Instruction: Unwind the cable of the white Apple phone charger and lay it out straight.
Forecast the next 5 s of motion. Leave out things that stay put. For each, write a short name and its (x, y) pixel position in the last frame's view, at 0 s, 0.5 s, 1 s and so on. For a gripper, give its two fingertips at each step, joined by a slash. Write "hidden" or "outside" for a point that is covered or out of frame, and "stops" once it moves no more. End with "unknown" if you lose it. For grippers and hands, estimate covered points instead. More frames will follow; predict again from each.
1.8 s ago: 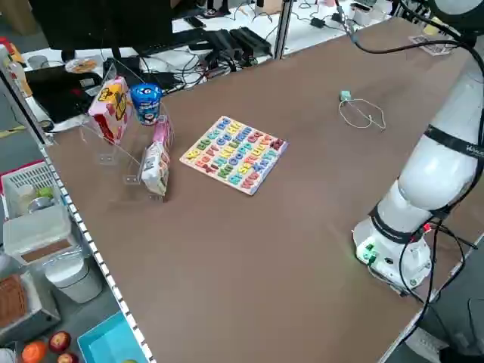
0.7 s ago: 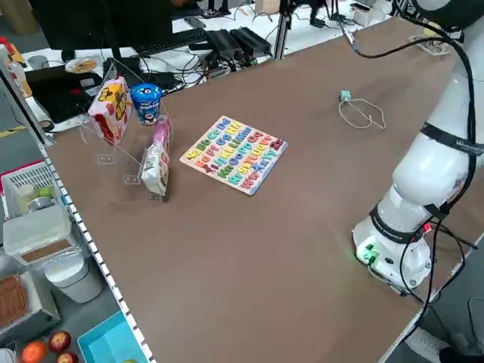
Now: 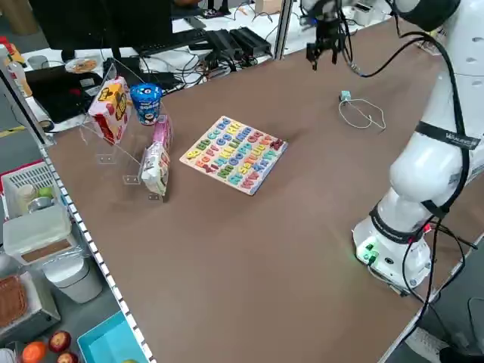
white phone charger with cable: (360, 110) (360, 110) (360, 110) (360, 110) (360, 110) (360, 110) (360, 108) (360, 105) (360, 102) (368, 102) (376, 105)
black robot gripper: (315, 70)/(334, 64) (328, 94)/(346, 89) (330, 103)/(346, 99) (332, 111)/(345, 107) (335, 113)/(345, 110) (338, 114)/(344, 112) (342, 108)/(346, 106) (347, 95)/(351, 94) (353, 83)/(356, 81) (386, 75)/(390, 74) (393, 73)/(401, 73)

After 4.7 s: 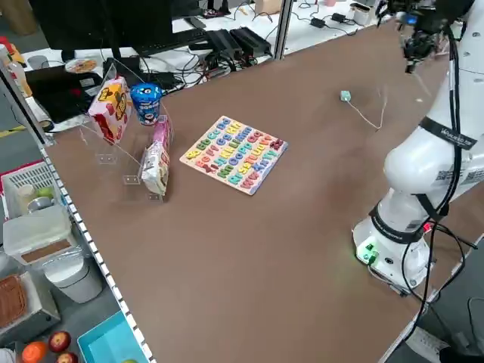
white phone charger with cable: (374, 104) (378, 106) (382, 109) (383, 110) (383, 110) (383, 110) (383, 110) (383, 110) (383, 110) (382, 104) (380, 92)
black robot gripper: (407, 73)/(411, 73) (385, 73)/(395, 73) (362, 73)/(380, 73) (353, 79)/(372, 80) (347, 87)/(366, 87) (342, 94)/(361, 94) (341, 96)/(359, 96) (340, 99)/(357, 98) (341, 100)/(353, 99) (339, 94)/(349, 94) (336, 83)/(346, 83)

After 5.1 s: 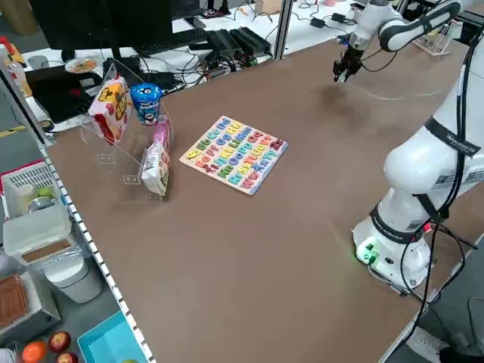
white phone charger with cable: (380, 90) (374, 87) (371, 85) (372, 85) (373, 84) (371, 88) (367, 94) (365, 98) stops
black robot gripper: (336, 81)/(345, 81) (332, 74)/(341, 74) (328, 71)/(337, 71) (325, 71)/(334, 73) (322, 72)/(330, 75) (329, 61)/(336, 62) (338, 48)/(344, 47) (345, 38)/(351, 34) outside (338, 30)/(343, 25) (318, 30)/(328, 25)

